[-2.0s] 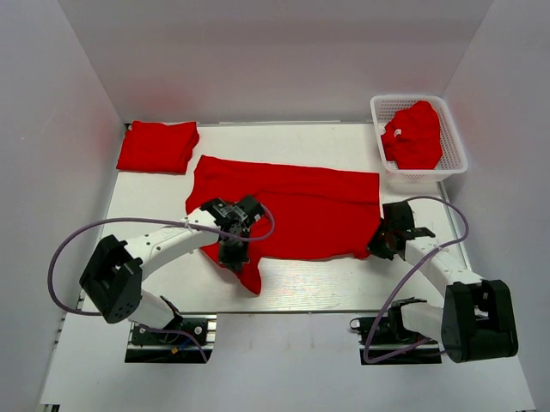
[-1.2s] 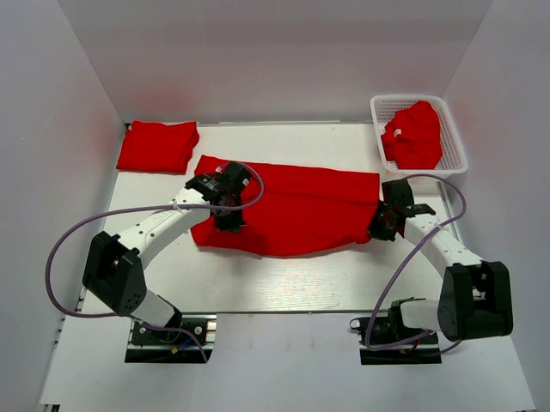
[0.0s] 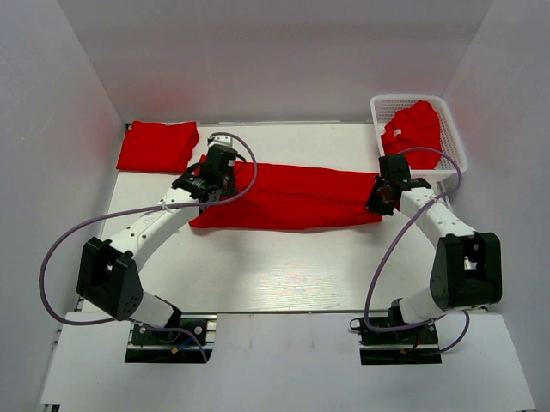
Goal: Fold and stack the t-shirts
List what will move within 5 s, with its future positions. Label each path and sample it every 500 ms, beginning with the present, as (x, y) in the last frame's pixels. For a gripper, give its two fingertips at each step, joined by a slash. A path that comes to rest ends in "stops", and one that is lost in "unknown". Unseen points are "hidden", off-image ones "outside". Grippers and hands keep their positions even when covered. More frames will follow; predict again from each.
robot's left gripper: (227, 185)/(227, 185) (231, 180)/(231, 180) (234, 177)/(234, 177) (234, 172)/(234, 172) (237, 170)/(237, 170) (218, 163)/(243, 163) (214, 166)/(239, 164) (216, 198)/(240, 194) (217, 200)/(240, 196) (216, 205)/(239, 201) (214, 206)/(238, 201)
robot's right gripper: (370, 210)/(370, 210) (371, 210)/(371, 210) (371, 211)/(371, 211) (372, 212)/(372, 212) (366, 201)/(381, 208) (355, 193)/(380, 201) (359, 214)/(385, 217) (355, 220)/(375, 216) (363, 221)/(371, 220) (370, 220)/(370, 220) (380, 224)/(380, 224)

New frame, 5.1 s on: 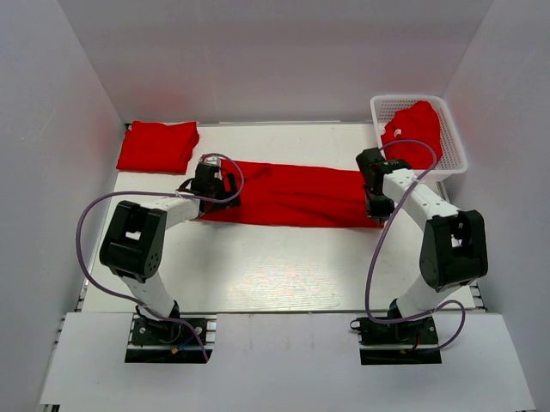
red t-shirt: (288, 194) (288, 193) (288, 193) (287, 193) (286, 193) (289, 193) (297, 196) (283, 203) (278, 205) stops
robot's left gripper: (214, 206)/(238, 201) (213, 203)/(237, 198) (213, 202)/(237, 198) (213, 202)/(236, 197) (214, 187)/(238, 182) (226, 179)/(249, 175) (265, 142)/(283, 142) (282, 144)/(299, 142) (257, 127)/(278, 124) (213, 175)/(238, 170) (218, 210)/(242, 205)
robot's right gripper: (381, 222)/(381, 222) (382, 209)/(382, 209) (379, 202)/(384, 202) (365, 201)/(391, 200) (336, 183)/(360, 184) (329, 188)/(352, 190) (293, 246)/(312, 240) (265, 268)/(278, 255) (282, 196)/(306, 187) (287, 153)/(310, 146) (287, 156)/(309, 148)

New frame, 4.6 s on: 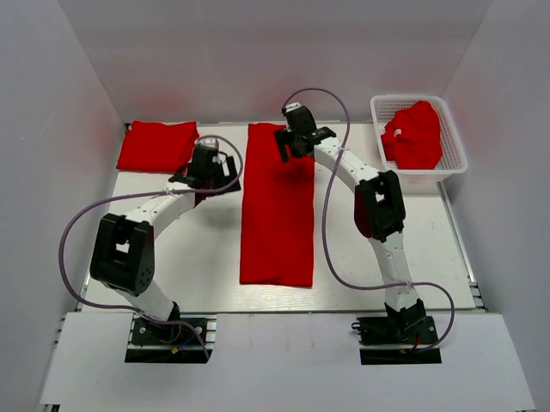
robot's left gripper: (213, 189)/(238, 184) (218, 210)/(242, 206) (217, 211)/(242, 206) (216, 211)/(240, 207) (215, 214)/(240, 209) (215, 215)/(240, 210) (217, 209)/(242, 205) (220, 206)/(245, 202) (221, 213)/(245, 211) (226, 266)/(250, 264) (227, 277)/(252, 277)
robot's right gripper: (287, 156)/(309, 148) (288, 156)/(309, 148) (298, 153)/(319, 145) (316, 148)/(338, 142) (305, 152)/(327, 146) (308, 172)/(330, 167) (306, 156)/(328, 152) (315, 144)/(337, 141) (320, 159)/(343, 156) (307, 247)/(331, 245) (299, 274)/(323, 275)

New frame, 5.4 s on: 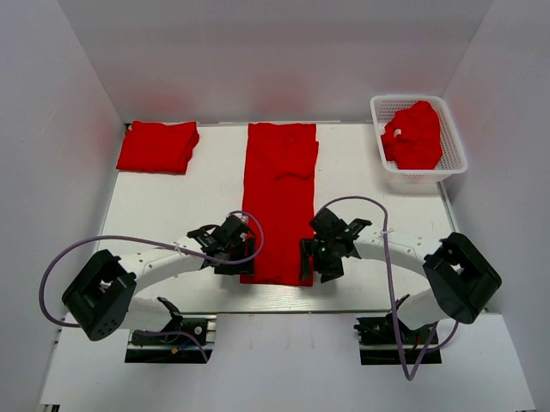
red t-shirt: (278, 205) (278, 205) (277, 205) (277, 196) (276, 185) (276, 180) (276, 177) stops
robot's left gripper: (234, 273)/(254, 274) (248, 275)/(249, 275) (243, 277)/(243, 277) (249, 245)/(249, 245) (242, 211)/(242, 211) (244, 191)/(244, 191) (246, 183)/(246, 183) (250, 177)/(250, 177) (246, 184)/(246, 184) (244, 181)/(244, 181) (225, 175)/(250, 172)
robot's right gripper: (300, 280)/(320, 280) (306, 283)/(309, 283) (306, 275)/(306, 275) (301, 250)/(301, 250) (301, 215)/(301, 215) (305, 201)/(305, 201) (308, 190)/(308, 190) (311, 189)/(311, 189) (308, 188)/(308, 188) (307, 185)/(307, 185) (295, 169)/(318, 169)

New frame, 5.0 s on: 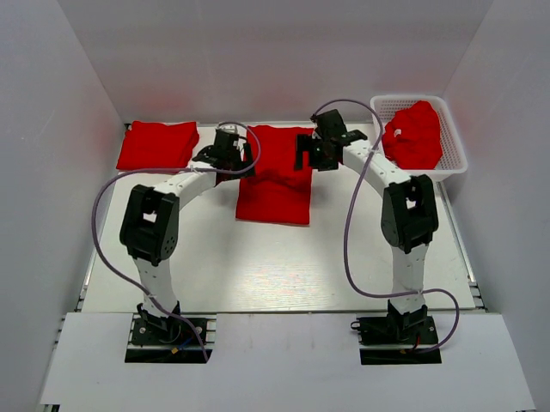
robot's left gripper: (227, 176)/(251, 172) (207, 194)/(234, 189) (203, 225)/(230, 221) (203, 228)/(230, 224) (203, 229)/(229, 224) (205, 228)/(232, 224) (207, 228)/(233, 224) (205, 231)/(231, 227) (208, 218)/(235, 214) (217, 221)/(240, 219) (229, 214)/(245, 213)
robot's right gripper: (295, 169)/(318, 169) (278, 195)/(299, 190) (261, 200)/(280, 194) (258, 185)/(278, 178) (262, 162)/(283, 153) (287, 178)/(311, 171) (270, 193)/(291, 187) (257, 157)/(278, 152) (295, 175)/(319, 172) (298, 222)/(320, 224) (293, 222)/(310, 224)

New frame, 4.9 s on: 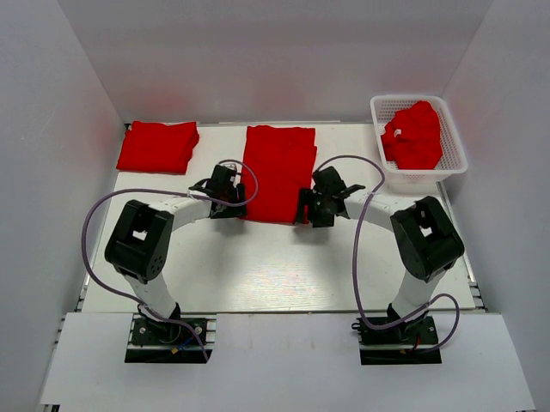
red t-shirt: (276, 175) (278, 174) (278, 188) (283, 198) (283, 188) (281, 184) (282, 181) (281, 178) stops
robot's left gripper: (227, 215)/(245, 214) (244, 213)/(244, 213) (241, 228)/(241, 228) (245, 224)/(245, 224) (248, 183)/(248, 183) (244, 169)/(244, 169) (250, 157)/(250, 157) (251, 157)/(251, 157) (233, 152)/(256, 149) (224, 138)/(249, 134) (206, 189)/(232, 185)
robot's right gripper: (294, 223)/(312, 225) (300, 223)/(301, 223) (309, 233)/(309, 233) (320, 236)/(320, 236) (324, 196)/(324, 196) (321, 174)/(321, 174) (322, 164)/(322, 164) (318, 162)/(318, 162) (307, 144)/(328, 147) (301, 154)/(322, 152) (260, 176)/(275, 170)

